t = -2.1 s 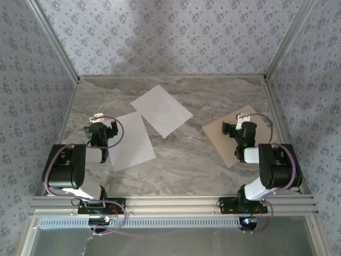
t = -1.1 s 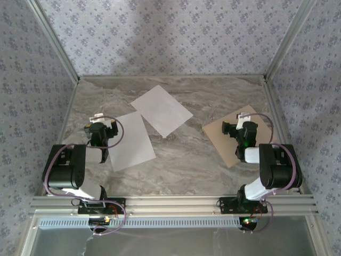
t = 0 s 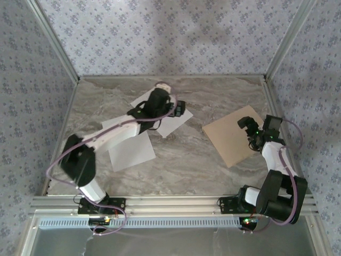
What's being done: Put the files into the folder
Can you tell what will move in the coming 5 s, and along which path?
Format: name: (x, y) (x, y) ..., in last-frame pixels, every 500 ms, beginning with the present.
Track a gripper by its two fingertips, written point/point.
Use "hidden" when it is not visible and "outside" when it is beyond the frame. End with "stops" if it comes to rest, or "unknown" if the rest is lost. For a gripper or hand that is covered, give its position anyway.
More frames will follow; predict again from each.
brown folder: (239, 135) (239, 135) (239, 135) (234, 135) (228, 136) (218, 137) (208, 140) stops
robot's left gripper: (163, 102)/(181, 104) (197, 116)/(212, 120) (204, 122)/(219, 126) (205, 128)/(219, 132) (201, 133)/(215, 136) (186, 146)/(201, 147) (178, 151)/(193, 153) (176, 144)/(193, 145) (176, 144)/(193, 144) (177, 145)/(193, 145) (180, 145)/(192, 145)
robot's right gripper: (241, 123)/(250, 138) (241, 132)/(250, 147) (240, 133)/(249, 149) (240, 133)/(249, 149) (237, 131)/(246, 146) (219, 132)/(231, 144) (211, 135)/(225, 145) (214, 140)/(230, 149) (214, 144)/(228, 152) (214, 145)/(229, 153) (213, 143)/(227, 151)

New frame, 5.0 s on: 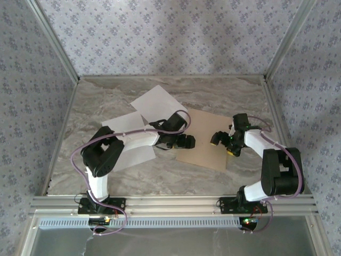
brown folder: (206, 140) (205, 138) (207, 136) (207, 134) (207, 131) (204, 129) (199, 129) (193, 129) (191, 130) (191, 131) (198, 133)
robot's left gripper: (180, 145)/(192, 145) (179, 145)/(192, 145) (182, 145)/(194, 144) (184, 146)/(198, 144) (174, 135)/(190, 134) (154, 128)/(170, 124) (151, 127)/(164, 123) (153, 130)/(161, 127) (152, 132)/(155, 131) (151, 132)/(151, 132) (156, 134)/(156, 134)
robot's right gripper: (213, 143)/(227, 151) (211, 140)/(224, 149) (210, 133)/(220, 142) (211, 127)/(220, 135) (202, 113)/(210, 120) (178, 107)/(186, 113) (163, 110)/(171, 116) (161, 110)/(167, 116) (169, 109)/(176, 117) (182, 109)/(189, 116) (192, 109)/(198, 116)

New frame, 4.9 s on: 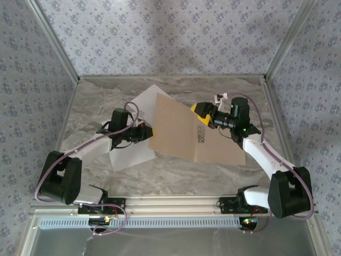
robot's left gripper: (155, 134)/(155, 134) (162, 138)/(162, 138) (159, 141)/(159, 141) (156, 144)/(160, 142) (143, 144)/(153, 140) (109, 147)/(124, 137) (103, 153)/(118, 142) (106, 154)/(120, 144) (109, 154)/(120, 146) (109, 155)/(121, 147) (109, 157)/(121, 148)
robot's right gripper: (192, 108)/(198, 116) (194, 111)/(200, 119) (195, 112)/(201, 120) (195, 112)/(201, 120) (184, 117)/(191, 124) (153, 122)/(165, 126) (142, 128)/(154, 130) (139, 130)/(150, 131) (138, 134)/(147, 135) (138, 135)/(148, 136) (139, 137)/(148, 138)

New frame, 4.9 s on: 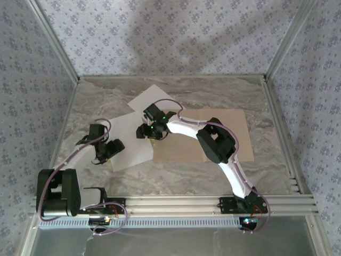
white paper sheet: (128, 140) (128, 140) (128, 139) (128, 139) (128, 139) (128, 139) (128, 138) (129, 136) (130, 134) (133, 122) (142, 113)
robot's left gripper: (109, 157)/(121, 148) (109, 157)/(121, 148) (111, 155)/(122, 147) (113, 154)/(123, 146) (115, 154)/(124, 146) (118, 152)/(124, 146) (120, 151)/(125, 146) (122, 147)/(125, 143) (125, 142)/(127, 139) (130, 132)/(132, 129) (137, 122)/(139, 118)
robot's right gripper: (139, 137)/(148, 138) (139, 137)/(147, 138) (139, 137)/(147, 138) (138, 137)/(146, 138) (138, 137)/(146, 138) (136, 139)/(144, 141) (137, 137)/(146, 140) (148, 128)/(156, 133) (161, 123)/(167, 130) (165, 120)/(169, 130) (166, 116)/(167, 128)

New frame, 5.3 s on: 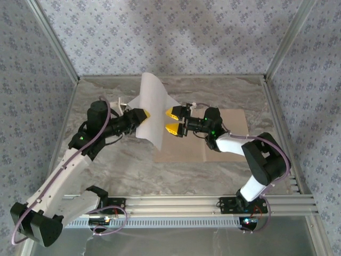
white paper sheet: (152, 111) (156, 116) (156, 118) (156, 121) (156, 121) (157, 122) (158, 121) (159, 120) (167, 122) (185, 115) (190, 113)
robot's left gripper: (147, 118)/(149, 115) (146, 122)/(149, 118) (143, 130)/(145, 126) (144, 130)/(146, 126) (145, 129)/(147, 125) (146, 132)/(148, 127) (146, 132)/(148, 127) (145, 133)/(149, 125) (141, 135)/(149, 125) (141, 136)/(150, 128) (159, 146)/(168, 140)
robot's right gripper: (166, 113)/(166, 125) (169, 109)/(166, 121) (169, 109)/(167, 118) (167, 112)/(165, 119) (165, 113)/(164, 120) (165, 115)/(164, 120) (165, 116)/(164, 120) (165, 119)/(165, 119) (168, 121)/(169, 121) (184, 116)/(184, 116) (198, 116)/(198, 116)

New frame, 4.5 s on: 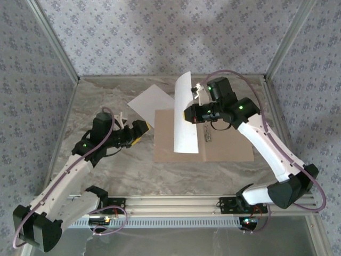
white paper sheet: (185, 115) (190, 113) (194, 112) (190, 114) (179, 118) (181, 117) (184, 115) (184, 116) (183, 119) (184, 121) (185, 121)
robot's left gripper: (141, 136)/(150, 128) (159, 145)/(168, 140) (165, 155)/(175, 150) (160, 157)/(171, 153) (151, 164)/(162, 160) (147, 161)/(159, 157) stops
robot's right gripper: (184, 116)/(184, 116) (198, 116)/(198, 116) (198, 114)/(198, 114) (192, 117)/(192, 117) (180, 121)/(180, 121) (192, 117)/(192, 116) (191, 113)/(191, 113) (191, 117)/(191, 117) (190, 119)/(190, 118) (191, 121)/(191, 121) (192, 122)/(192, 122)

